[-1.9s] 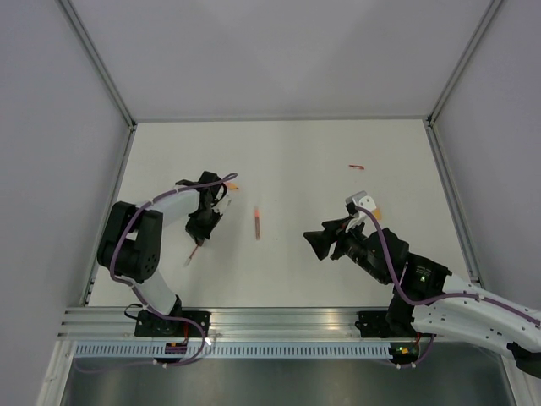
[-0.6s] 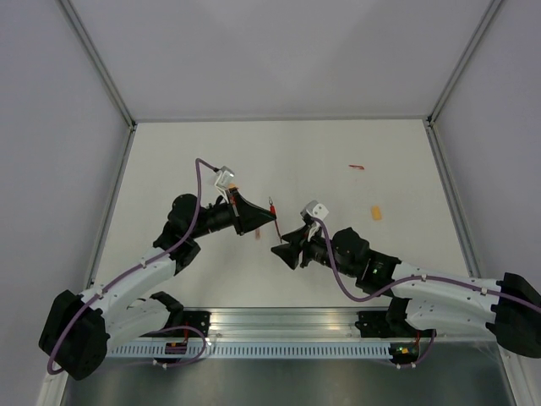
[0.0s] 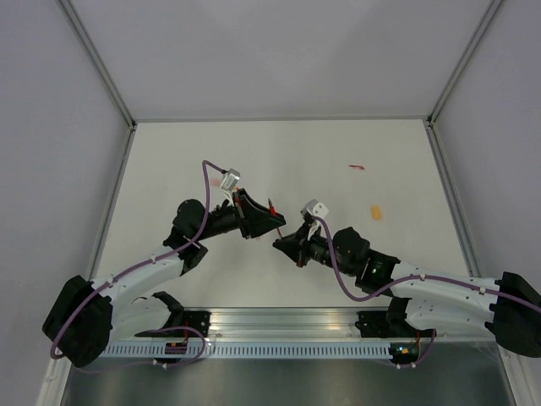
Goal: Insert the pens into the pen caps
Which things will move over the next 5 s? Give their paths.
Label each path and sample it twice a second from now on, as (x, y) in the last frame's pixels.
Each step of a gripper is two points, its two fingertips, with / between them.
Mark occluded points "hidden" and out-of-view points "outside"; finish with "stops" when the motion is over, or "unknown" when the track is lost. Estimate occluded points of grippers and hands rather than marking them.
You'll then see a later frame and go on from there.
thin red pen: (275, 220) (281, 217) (285, 198) (275, 202) (277, 225) stops
red pen cap: (357, 167) (357, 167) (357, 167) (357, 167) hidden (357, 167) (357, 167) (357, 167) (357, 167) (356, 174) (356, 184)
robot's left gripper: (284, 217)/(285, 220) (290, 223)/(291, 225) (293, 205)/(293, 205) (280, 215)/(280, 215) (282, 232)/(282, 232) stops
robot's right gripper: (275, 241)/(275, 241) (278, 239)/(278, 239) (276, 254)/(289, 238) (314, 173)/(341, 172) (363, 141)/(372, 154) (364, 167)/(367, 175) (356, 159)/(359, 163) (353, 143)/(356, 146) (357, 154)/(360, 157) (352, 164)/(354, 167) (347, 184)/(351, 186)

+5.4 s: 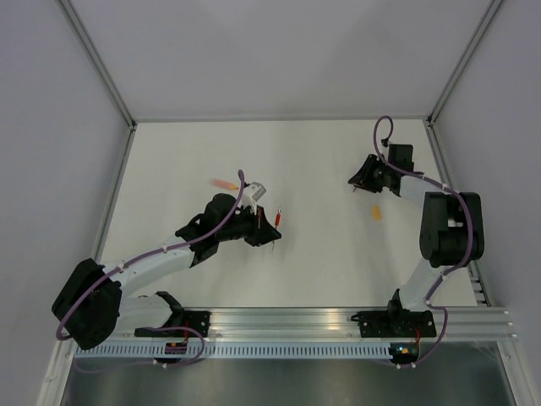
thin red pen: (276, 228) (276, 227) (276, 227) (276, 227) (276, 227) (276, 227) (276, 227) (276, 227) (282, 230) (285, 235) (282, 236)
red pen cap: (357, 186) (357, 186) (357, 186) (357, 186) (354, 184) (353, 182) (344, 190) (334, 201) (314, 183) (291, 187) (280, 203)
robot's left gripper: (280, 235)/(280, 235) (279, 233)/(279, 233) (279, 233)/(279, 233) (279, 233)/(279, 233) (279, 233)/(279, 233) (279, 233)/(279, 233) (279, 233)/(279, 233) (280, 233)/(280, 233) (287, 235)/(287, 235) (290, 244)/(290, 244) (289, 243)/(289, 243)
robot's right gripper: (350, 182)/(355, 184) (357, 183)/(365, 189) (361, 180)/(369, 186) (359, 183)/(366, 188) (356, 183)/(360, 186) (357, 182)/(357, 182) (348, 187)/(348, 187) (338, 201)/(338, 201) (318, 183)/(318, 183) (293, 183)/(293, 183) (282, 199)/(282, 199)

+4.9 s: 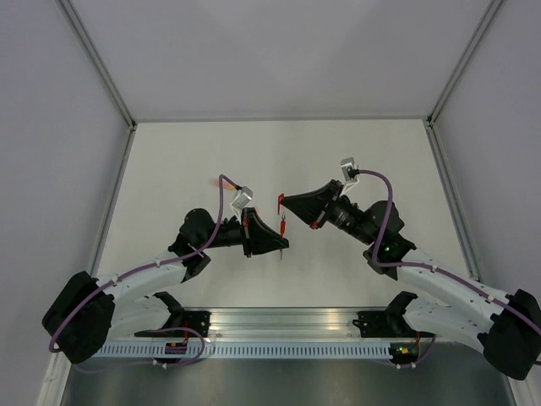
thin red pen: (282, 236) (281, 236) (281, 237) (281, 238) (281, 239) (281, 239) (281, 245) (284, 248) (285, 246) (285, 247) (290, 215)
red pen cap: (280, 203) (282, 205) (283, 211) (283, 218) (282, 218) (283, 219) (284, 227) (286, 231) (289, 230) (287, 231) (290, 200)
robot's left gripper: (289, 243)/(289, 243) (288, 243)/(288, 243) (288, 243)/(288, 243) (288, 245)/(288, 245) (288, 245)/(288, 245) (288, 245)/(288, 245) (287, 251)/(287, 251) (290, 252)/(290, 252) (290, 250)/(290, 250) (290, 249)/(290, 249) (286, 220)/(293, 229)
robot's right gripper: (283, 199)/(283, 199) (284, 201)/(284, 201) (285, 205)/(285, 205) (285, 214)/(285, 214) (282, 216)/(289, 207) (276, 207)/(281, 202) (281, 217)/(281, 217) (284, 220)/(284, 220) (286, 219)/(286, 219) (283, 218)/(283, 218) (282, 190)/(282, 190)

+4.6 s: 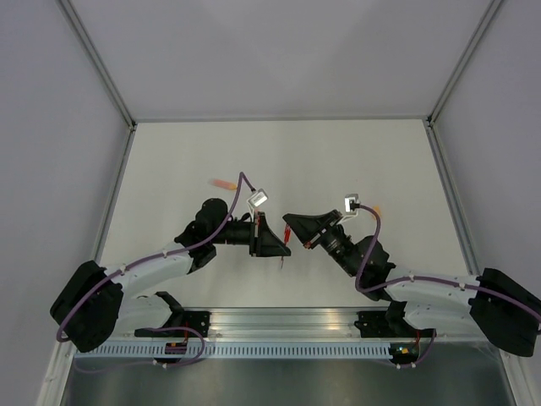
thin red pen: (285, 247) (292, 203) (289, 220) (275, 224) (270, 226) stops
red pen cap: (287, 232) (292, 188) (287, 207) (272, 212) (262, 214) (262, 214) (267, 214) (276, 213) stops
robot's left gripper: (290, 249)/(290, 249) (284, 219)/(293, 228) (260, 214)/(278, 218) (237, 208)/(259, 210) (236, 207)/(258, 209) (246, 186)/(269, 189) (205, 150)/(231, 154) (209, 161)/(227, 174) (216, 168)/(227, 186) (223, 173)/(231, 192) (225, 176)/(230, 192)
robot's right gripper: (284, 217)/(284, 217) (290, 171)/(290, 171) (285, 195)/(285, 195) (274, 202)/(274, 202) (271, 198)/(279, 199) (292, 208)/(294, 207) (278, 232)/(278, 232) (274, 238)/(274, 238) (279, 225)/(279, 225) stops

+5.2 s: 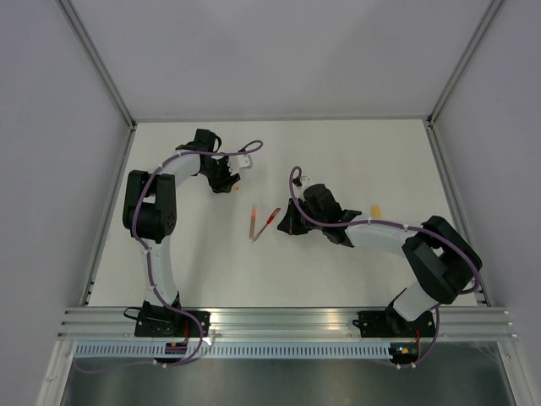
thick orange highlighter: (224, 184) (222, 195) (221, 195) (223, 198) (228, 205) (244, 204) (260, 200) (266, 199) (268, 198) (278, 205) (289, 220)
robot's left gripper: (228, 182)/(230, 192) (229, 192)/(230, 198) (223, 193)/(225, 199) (223, 197)/(223, 197) (231, 207)/(232, 207) (244, 205)/(245, 205) (266, 203)/(266, 203) (270, 198)/(270, 198) (269, 196)/(270, 199) (290, 224)/(287, 232) (300, 242)/(292, 249)
robot's right gripper: (279, 227)/(279, 227) (279, 225)/(279, 225) (277, 226)/(277, 226) (277, 226)/(277, 226) (278, 223)/(279, 223) (279, 217)/(291, 216) (272, 181)/(287, 183) (267, 191)/(278, 192) (270, 190)/(270, 190) (279, 192)/(279, 192) (288, 211)/(288, 211)

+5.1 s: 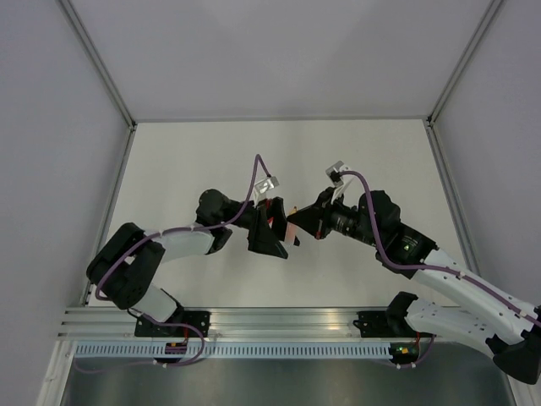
thick orange highlighter: (292, 225) (295, 236) (293, 242) (294, 240) (291, 233) (270, 221) (269, 224) (262, 222) (257, 219) (255, 217) (253, 217)
robot's left gripper: (299, 243)/(289, 255) (301, 252)/(297, 263) (299, 258)/(298, 261) (299, 256)/(298, 258) (300, 254)/(300, 256) (275, 227)/(277, 230) (275, 231)/(276, 233) (270, 229)/(272, 231) (267, 226)/(268, 228) (264, 223)/(266, 226) (261, 223)/(263, 225)
robot's right gripper: (290, 215)/(290, 215) (292, 228)/(292, 228) (292, 233)/(292, 233) (290, 232)/(298, 223) (333, 211)/(346, 206) (360, 182)/(380, 192) (382, 188)/(387, 191) (401, 192)/(401, 192) (386, 209)/(386, 209) (366, 211)/(366, 211) (367, 207)/(367, 208)

